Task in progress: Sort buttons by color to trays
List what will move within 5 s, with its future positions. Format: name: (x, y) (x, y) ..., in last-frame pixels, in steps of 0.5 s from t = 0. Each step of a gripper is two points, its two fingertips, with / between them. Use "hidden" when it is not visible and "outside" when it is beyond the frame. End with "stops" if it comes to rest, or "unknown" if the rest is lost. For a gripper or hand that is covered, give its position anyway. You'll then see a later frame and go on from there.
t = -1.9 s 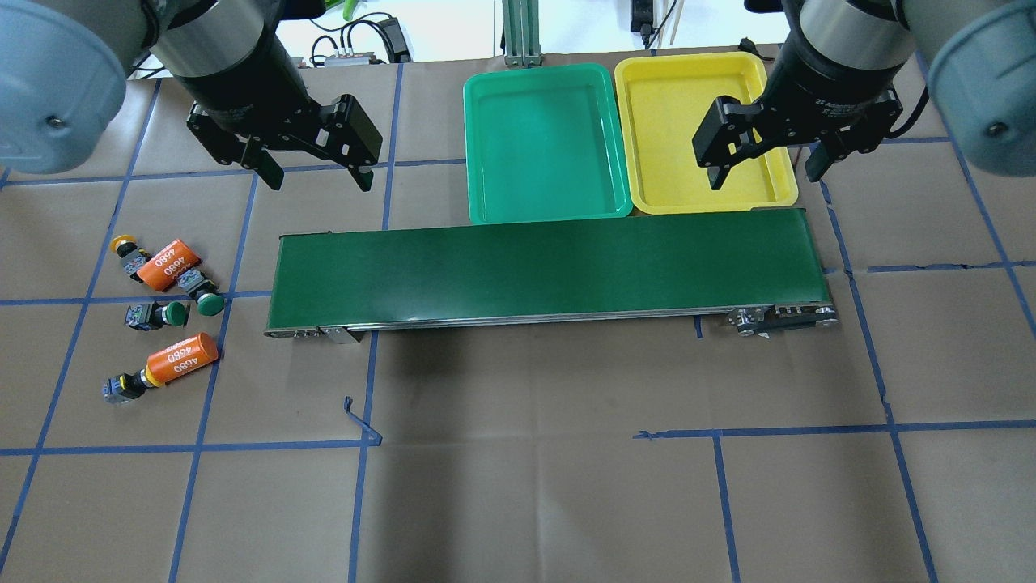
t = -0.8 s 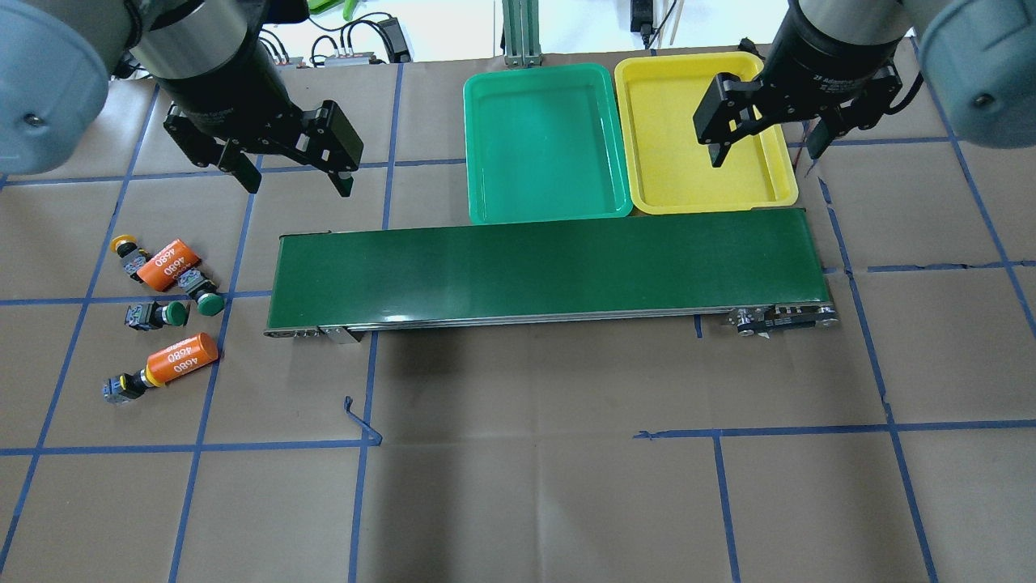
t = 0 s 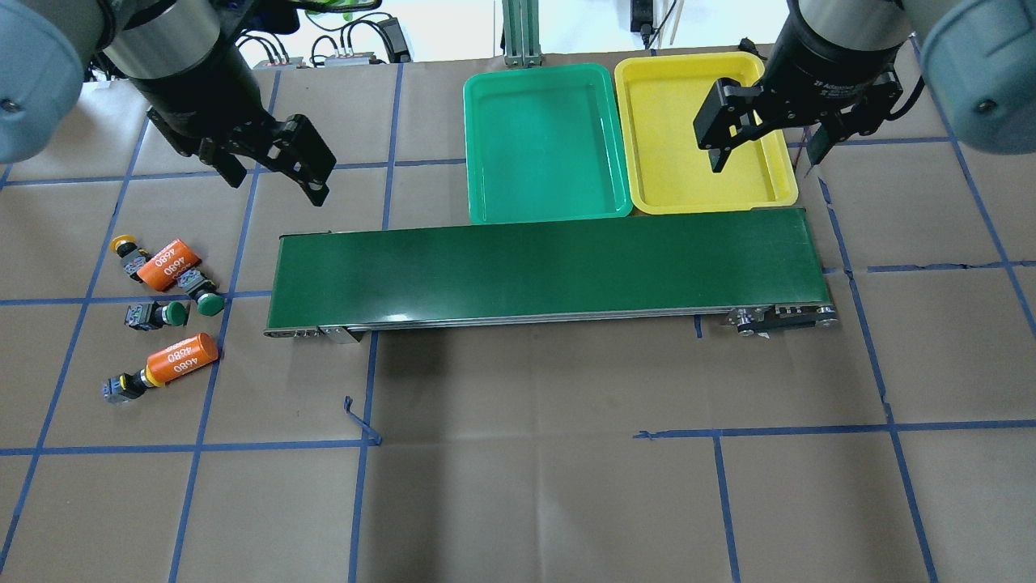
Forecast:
orange cylinder: (181, 358) (181, 358) (181, 358) (181, 358) (181, 358) (181, 357) (201, 330) (234, 284) (268, 251) (303, 267) (350, 274)
robot's left gripper: (234, 183)/(305, 203) (181, 210)/(231, 240) (156, 250)/(188, 286) (169, 301)/(193, 338) (172, 326)/(192, 364) (185, 337)/(199, 371) (187, 325)/(196, 346) (229, 257)/(235, 283) (295, 241)/(295, 268) (328, 259)/(327, 286) (312, 241)/(310, 290)
robot's right gripper: (717, 165)/(807, 158) (717, 169)/(806, 162) (714, 171)/(803, 163) (715, 171)/(804, 163) (715, 173)/(804, 165) (713, 175)/(801, 168) (713, 181)/(801, 174) (713, 202)/(794, 181) (712, 243)/(762, 190) (708, 249)/(721, 181) (701, 245)/(697, 178)

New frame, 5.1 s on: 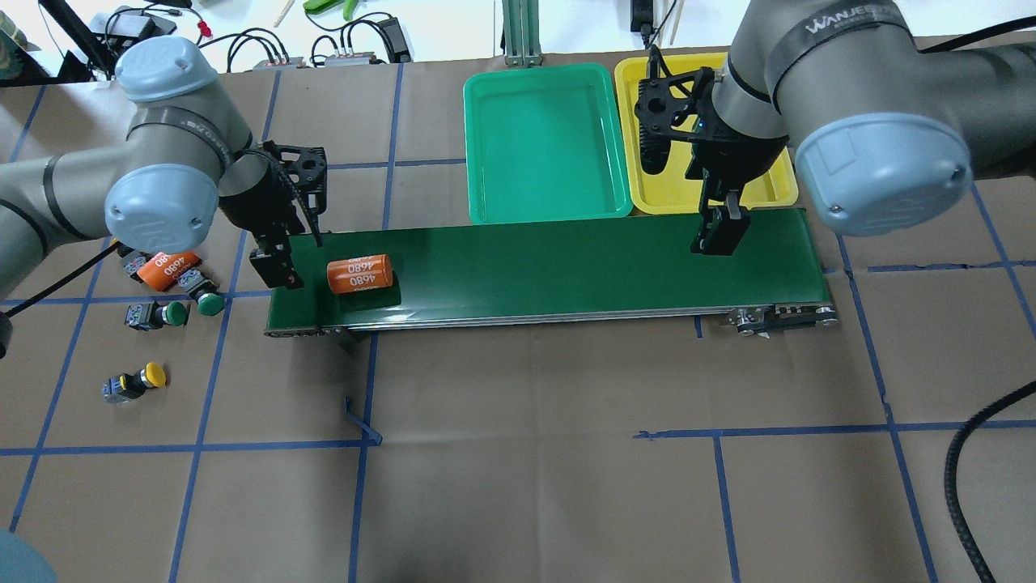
orange cylinder: (359, 274) (390, 272) (423, 271) (457, 269) (491, 267) (524, 266) (557, 264) (590, 263) (626, 261) (648, 260) (684, 258)
yellow push button: (134, 382) (134, 382) (134, 382) (135, 382) (136, 382) (188, 345) (245, 305) (301, 265) (327, 272) (346, 280) (382, 278)
robot's left gripper: (298, 237)/(297, 287) (176, 248)/(183, 296) (119, 328)/(122, 374) (132, 360)/(133, 404) (134, 381)/(135, 413) (133, 343)/(133, 359) (214, 253)/(210, 271) (306, 257)/(301, 275) (326, 265)/(323, 284) (287, 231)/(282, 275) (217, 236)/(207, 284)
robot's right gripper: (699, 247)/(695, 180) (686, 263)/(681, 193) (685, 292)/(679, 221) (687, 287)/(683, 216) (689, 273)/(676, 204) (681, 290)/(666, 222) stops

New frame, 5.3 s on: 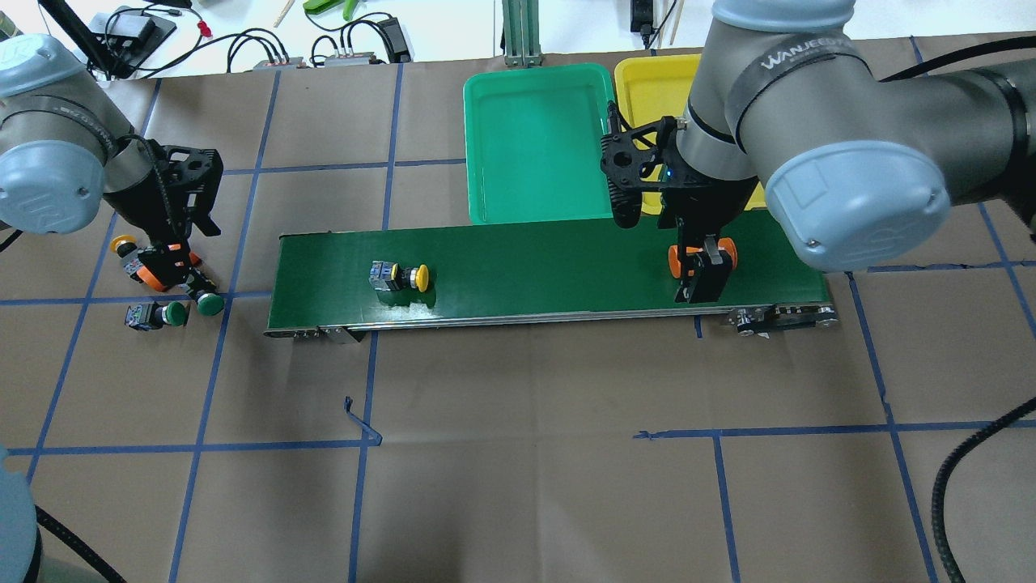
orange cylinder: (703, 258) (750, 256) (782, 254) (796, 253) hidden hidden hidden hidden (885, 261) stops
yellow push button: (400, 277) (444, 275) (475, 273) (501, 271) (539, 269) (572, 267) (603, 265) (630, 246) (665, 213) (682, 169) (714, 160)
green push button: (201, 291) (201, 291) (201, 291) (202, 291) (205, 288) (217, 270) (252, 258) (305, 261) (364, 268) (389, 267) (425, 265)
robot's left gripper: (201, 246)/(182, 294) (198, 257)/(164, 302) (210, 265)/(169, 305) (219, 280)/(186, 315) (212, 280)/(197, 298) (207, 264)/(196, 284) (281, 253)/(278, 274) (324, 252)/(324, 283) (266, 230)/(270, 276) (175, 235)/(190, 276) (150, 230)/(172, 269)
robot's right gripper: (681, 296)/(667, 229) (667, 275)/(659, 208) (628, 272)/(621, 208) (565, 286)/(562, 225) (555, 302)/(552, 245) (588, 299)/(584, 245) (632, 295)/(628, 246) (665, 271)/(661, 247) (693, 230)/(688, 204) (720, 157)/(714, 133) (738, 152)/(732, 129)

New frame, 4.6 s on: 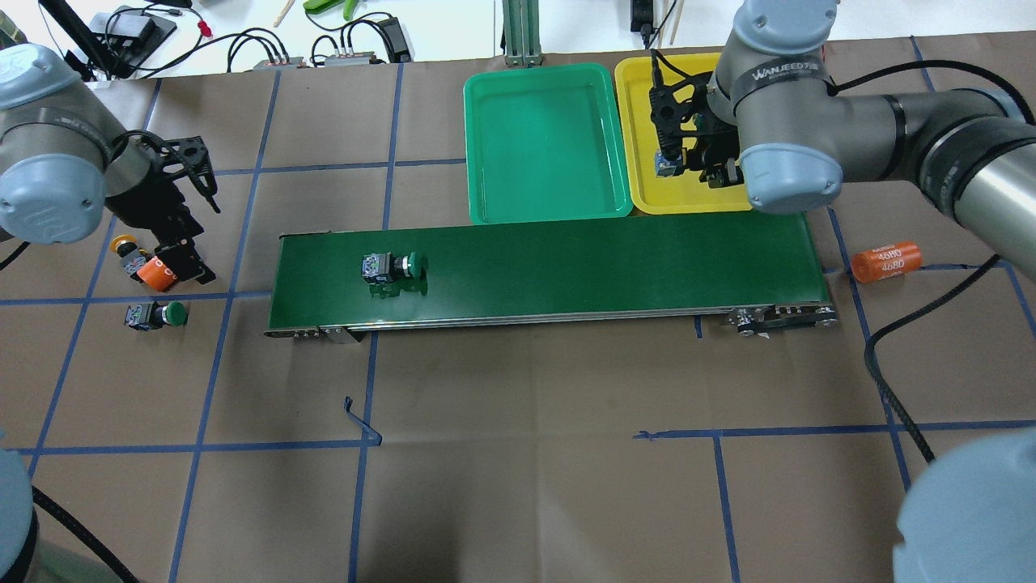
yellow push button: (685, 162) (720, 160) (754, 158) (767, 157) (767, 157) hidden (767, 157) (767, 157) (767, 157) hidden hidden
green push button: (392, 267) (431, 265) (471, 263) (498, 262) (518, 261) (573, 258) (603, 256) (631, 255) (662, 251) (700, 233) (711, 204)
orange cylinder: (168, 264) (168, 264) (168, 264) (171, 257) (175, 245) (336, 230) (356, 264) (374, 271) (397, 273) (440, 272) (462, 271)
robot's left gripper: (167, 233)/(183, 274) (150, 232)/(173, 270) (161, 247)/(181, 280) (166, 247)/(177, 268) (237, 207)/(240, 232) (343, 221)/(339, 247) (365, 257)/(361, 283) (351, 257)/(347, 292) (267, 253)/(268, 295) (205, 269)/(203, 310) (183, 277)/(179, 319)
robot's right gripper: (727, 150)/(721, 126) (738, 154)/(732, 129) (745, 149)/(736, 98) (681, 170)/(681, 114) (604, 236)/(608, 179) (573, 277)/(573, 219) (604, 285)/(595, 229) (646, 278)/(635, 223) (678, 264)/(674, 234) (707, 246)/(704, 226) (712, 192)/(710, 171)

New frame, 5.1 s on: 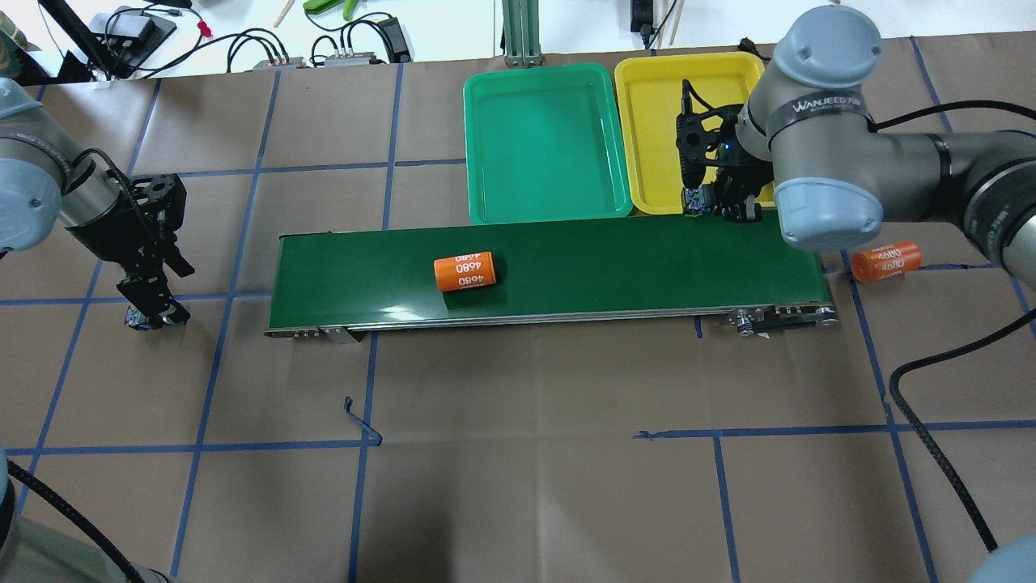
green push button: (712, 199) (625, 159) (569, 179) (555, 199) stops
orange cylinder: (465, 270) (505, 269) (543, 267) (581, 265) (611, 263) (635, 263) (666, 261) (705, 259) (751, 256) (789, 254) (815, 253)
green push button: (155, 314) (155, 314) (155, 314) (153, 308) (176, 288) (216, 261) (277, 248) (347, 247) (395, 252) (432, 251) (455, 250)
robot's left gripper: (180, 278)/(175, 320) (166, 283)/(158, 327) (162, 296)/(149, 338) (156, 305)/(149, 331) (170, 280)/(163, 301) (242, 243)/(235, 265) (324, 243)/(321, 263) (329, 229)/(327, 269) (232, 228)/(227, 274) (180, 243)/(153, 290) (169, 246)/(134, 290)
robot's right gripper: (703, 181)/(700, 160) (613, 152)/(610, 132) (566, 175)/(561, 147) (577, 160)/(568, 104) (649, 177)/(638, 120) (676, 221)/(664, 159) (655, 236)/(648, 173) (654, 239)/(647, 176) (654, 246)/(646, 184) (641, 245)/(636, 183) (602, 250)/(603, 189)

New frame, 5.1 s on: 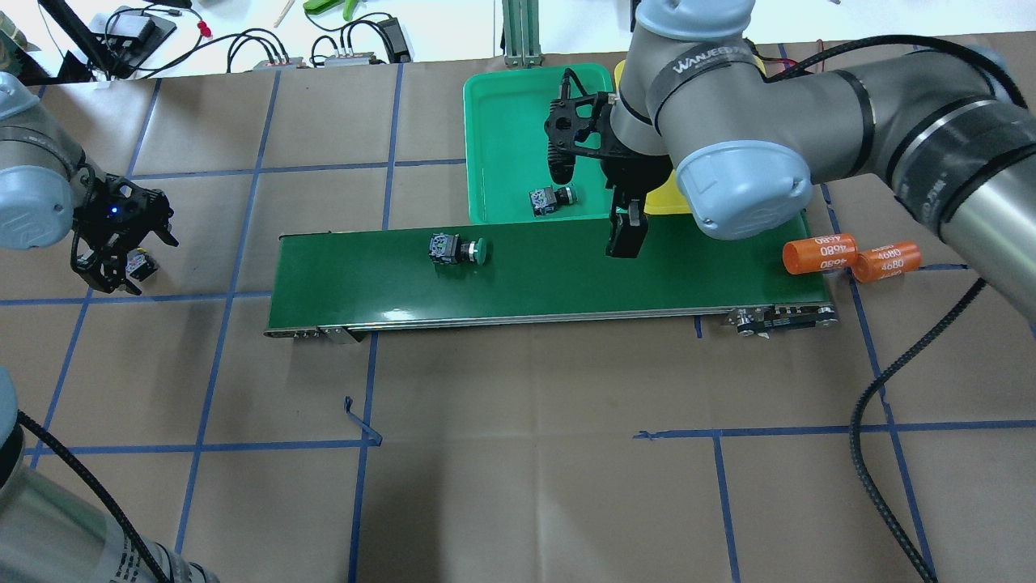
orange cylinder: (819, 253) hidden hidden hidden (814, 206) stops
green push button: (458, 249) (500, 246) (535, 244) (570, 243) (605, 241) (638, 232) (673, 220) (694, 179) (661, 142) (628, 149) (595, 162)
yellow push button: (133, 256) (133, 256) (133, 256) (133, 255) (140, 253) (189, 246) (278, 247) (325, 266) (355, 267) (391, 266) (428, 264)
robot's left gripper: (168, 245)/(132, 288) (153, 234)/(116, 276) (153, 239)/(116, 278) (150, 255)/(132, 273) (154, 254)/(140, 273) (203, 242)/(195, 264) (294, 236)/(293, 257) (332, 251)/(334, 283) (319, 231)/(343, 272) (293, 218)/(351, 242) (259, 207)/(336, 207)
robot's right gripper: (590, 251)/(592, 190) (536, 260)/(542, 202) (527, 266)/(530, 209) (560, 259)/(559, 204) (604, 250)/(604, 197) (639, 247)/(638, 217) (675, 231)/(672, 208) (701, 184)/(698, 159) (648, 144)/(644, 119) (581, 147)/(577, 123) (577, 156)/(570, 105)

